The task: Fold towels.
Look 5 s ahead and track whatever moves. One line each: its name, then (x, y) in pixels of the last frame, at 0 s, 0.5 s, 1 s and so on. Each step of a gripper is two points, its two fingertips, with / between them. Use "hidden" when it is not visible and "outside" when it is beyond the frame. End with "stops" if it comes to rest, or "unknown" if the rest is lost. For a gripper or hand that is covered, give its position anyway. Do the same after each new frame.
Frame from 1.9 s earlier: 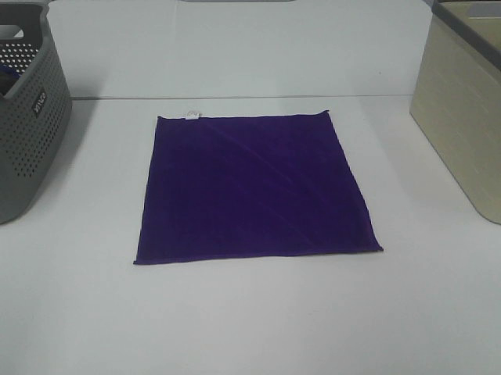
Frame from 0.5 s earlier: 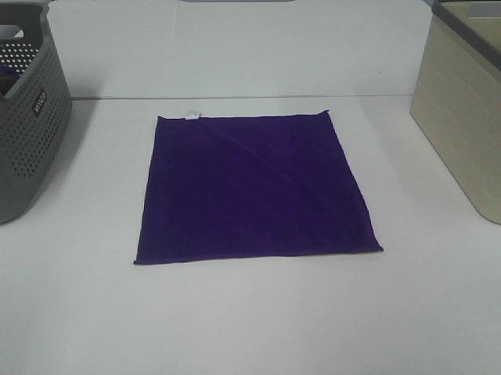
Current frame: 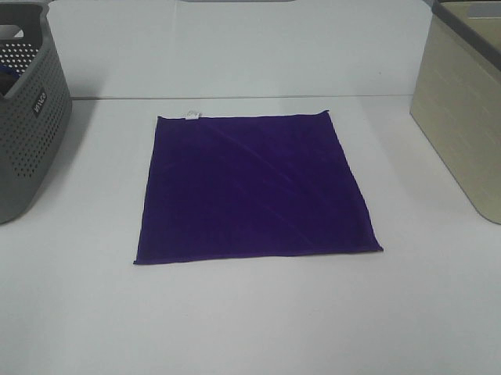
left gripper: outside outside outside outside outside outside (97, 220)/(30, 232) (113, 229)/(53, 240) (123, 235)/(65, 247) (128, 236)/(70, 249) (159, 241)/(103, 253)
right gripper: outside outside outside outside outside outside (366, 177)/(433, 195) (355, 203)/(417, 220) (350, 217)/(409, 232) (347, 219)/(405, 234) (338, 215)/(394, 233)

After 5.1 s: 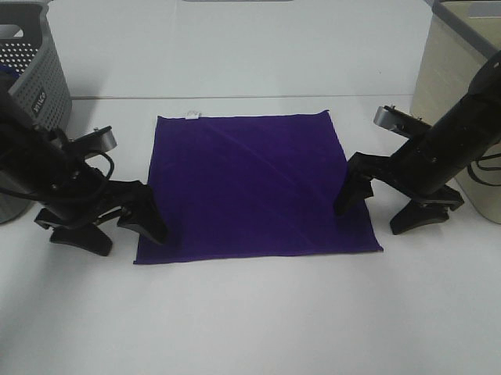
purple towel: (254, 186) (252, 187) (252, 192) (252, 170) (248, 145) (250, 137) (249, 141) (248, 144) (247, 145) (250, 145) (254, 145)
left gripper: (164, 241)/(107, 254) (206, 254)/(190, 260) (187, 262)/(181, 264) (185, 198)/(178, 200) (193, 123)/(187, 125) (202, 106)/(195, 108) (194, 122)/(187, 123) (197, 121)/(168, 122) (186, 129)/(143, 131) (181, 140)/(146, 143) (188, 145)/(166, 149)
right gripper: (337, 214)/(393, 233) (321, 240)/(332, 243) (326, 250)/(333, 252) (327, 181)/(333, 184) (321, 115)/(328, 117) (318, 100)/(326, 102) (316, 114)/(330, 114) (312, 109)/(344, 106) (317, 106)/(359, 105) (320, 108)/(364, 109) (319, 109)/(364, 110)

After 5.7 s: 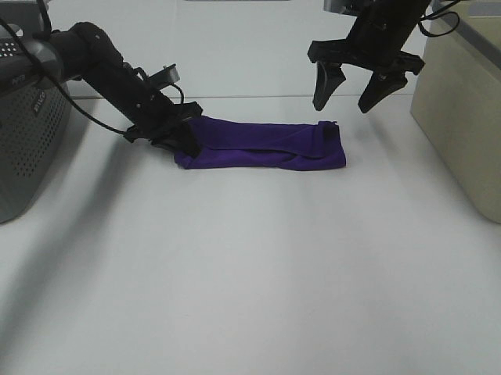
purple towel: (259, 145) (235, 140) (245, 139) (262, 140) (269, 141) stops
left gripper: (197, 152)/(193, 157) (169, 120)/(164, 124) (206, 114)/(201, 118) (260, 115)/(255, 119) (273, 109)/(258, 109) (267, 101)/(234, 95) (183, 69)/(138, 59) outside outside outside outside
right gripper: (318, 110)/(363, 112) (324, 73)/(372, 77) (327, 47)/(378, 53) (330, 23)/(382, 31) (334, 11)/(387, 20) (338, 5)/(391, 13) outside outside outside outside outside

